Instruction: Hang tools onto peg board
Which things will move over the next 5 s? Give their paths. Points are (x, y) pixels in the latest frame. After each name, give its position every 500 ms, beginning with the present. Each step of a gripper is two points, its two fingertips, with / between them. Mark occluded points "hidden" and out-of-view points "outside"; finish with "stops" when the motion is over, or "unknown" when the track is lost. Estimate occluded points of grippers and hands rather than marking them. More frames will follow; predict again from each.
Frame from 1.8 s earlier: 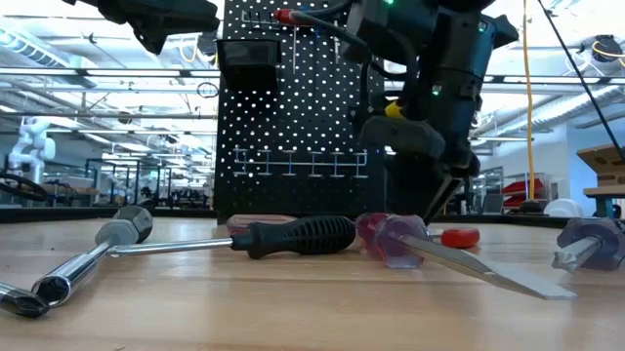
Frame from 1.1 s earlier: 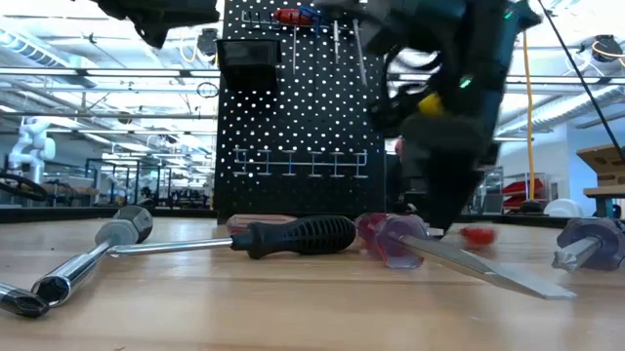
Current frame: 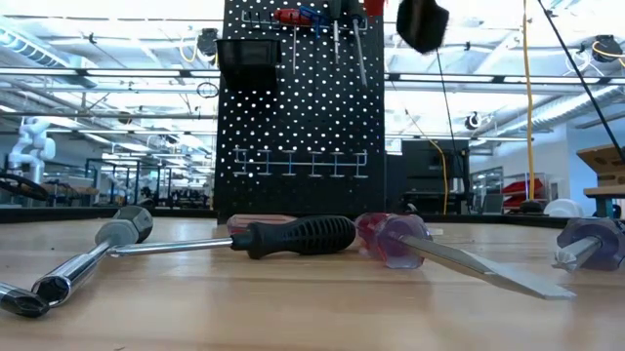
red T-handle hex key: (373, 5) (388, 14) (379, 16) (372, 18) (367, 19) (366, 18) (367, 16) (367, 14) hidden hidden (279, 14)
robot's left gripper: outside (311, 5)/(306, 26) outside outside/(335, 12) outside/(339, 16) outside/(342, 17) (339, 20)/(339, 21) (336, 22)/(336, 22) outside outside outside
robot's right gripper: outside outside (352, 8)/(352, 8) (346, 6)/(346, 6) (342, 13)/(342, 13) (339, 17)/(339, 17) (339, 19)/(339, 19) outside (396, 8)/(400, 27) (382, 64)/(387, 76) (392, 66)/(398, 75)

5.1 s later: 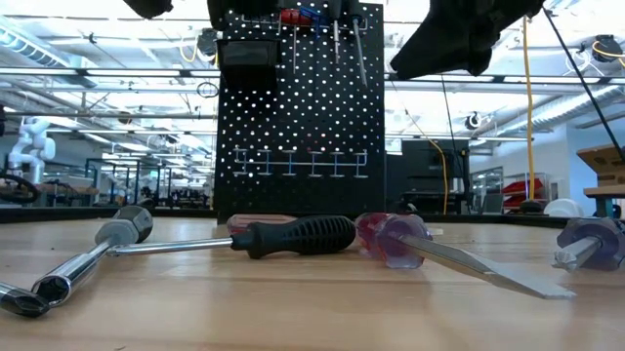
robot's left gripper: outside (283, 8)/(283, 8) (276, 19)/(276, 19) (277, 35)/(277, 35) (275, 33)/(281, 30) (275, 12)/(283, 9) (269, 15)/(278, 12) (269, 9)/(277, 6) (277, 18)/(284, 16) (285, 14)/(285, 13) outside
robot's right gripper: (393, 68)/(399, 76) (396, 71)/(401, 79) (398, 71)/(402, 79) (396, 70)/(402, 78) (397, 71)/(402, 78) (397, 71)/(402, 78) (397, 71)/(402, 78) (397, 71)/(402, 78) (397, 71)/(402, 78) (397, 71)/(402, 78) (374, 27)/(378, 35)

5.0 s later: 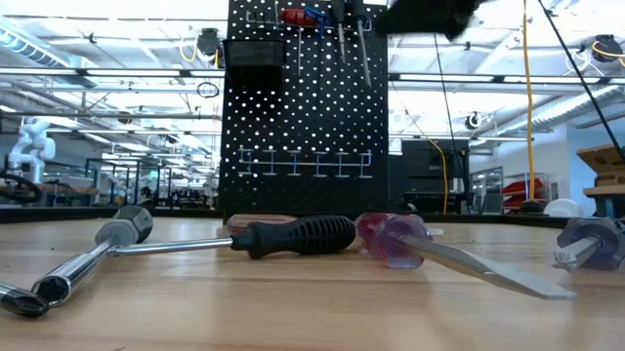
robot's left gripper: outside outside outside outside outside outside outside outside outside (288, 16)/(288, 16) (287, 15)/(287, 15)
robot's right gripper: (374, 27)/(378, 35) outside outside outside outside outside outside outside outside/(367, 8) outside/(369, 13) outside/(370, 17)

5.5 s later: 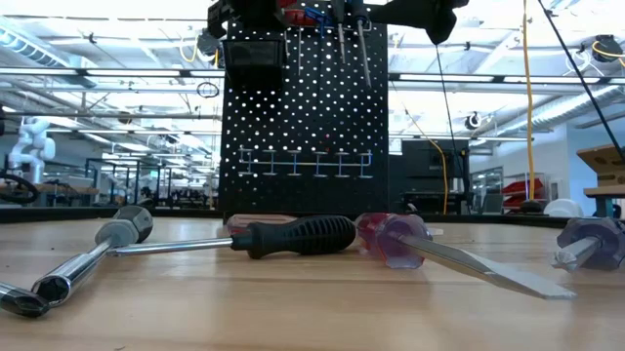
robot's left gripper: (284, 22)/(284, 22) (281, 30)/(281, 30) (278, 37)/(278, 37) (274, 38)/(282, 36) (271, 29)/(281, 28) (268, 4)/(278, 3) outside outside outside (145, 30)/(112, 3) (204, 111)/(184, 95)
robot's right gripper: outside/(370, 18) outside/(370, 19) outside/(370, 19) outside/(370, 19) outside/(370, 19) outside/(370, 20) outside/(379, 16) (401, 37)/(399, 75) (400, 80)/(411, 130) (347, 75)/(356, 105) (373, 96)/(395, 129)

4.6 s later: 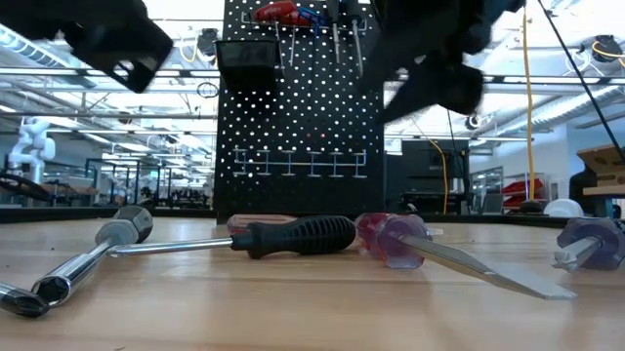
large flathead screwdriver with clear red handle: (430, 251) (430, 251) (430, 251) (430, 251) (433, 249) (426, 182) (381, 21) (417, 31) (410, 39) (386, 49) (371, 62)
black-handled Phillips screwdriver: (262, 239) (262, 239) (262, 239) (262, 239) (257, 239) (250, 240) (236, 241) stops
Husky screwdriver with clear blue handle: (590, 245) (590, 245) (590, 245) (590, 245) (591, 245) (586, 242) (568, 236) stops
robot's left gripper: (165, 46)/(135, 19) (208, 103)/(190, 87) (205, 99)/(197, 90) (194, 113)/(185, 106) (192, 113)/(182, 106) (192, 112)/(182, 106) (180, 50)/(173, 40) (162, 35)/(150, 21) (218, 5)/outside (270, 1)/outside (219, 64)/(219, 54)
robot's right gripper: (361, 94)/(376, 123) (363, 93)/(385, 125) (358, 112)/(390, 146) (368, 182)/(409, 197) (370, 256)/(417, 262) (419, 270)/(434, 270) (360, 43)/(373, 57) (423, 31)/(430, 40) (394, 43)/(393, 50) (352, 45)/(355, 48) (356, 56)/(362, 58)

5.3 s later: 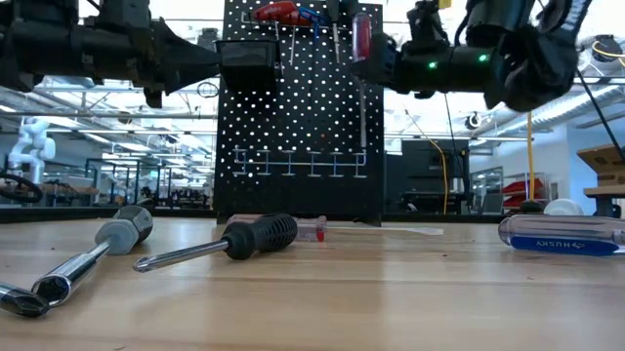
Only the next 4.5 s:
large flathead screwdriver with clear red handle: (362, 70) (353, 73) (350, 86) (353, 100) (355, 110) (357, 135) (364, 139) (357, 138) stops
robot's right gripper: (351, 69)/(357, 71) (340, 74)/(347, 74) (339, 87)/(346, 87) (342, 103)/(349, 103) (345, 110)/(352, 110) (344, 116)/(355, 117) (339, 122)/(357, 122) (341, 138)/(360, 134) (334, 148)/(350, 152) (323, 131)/(331, 148)

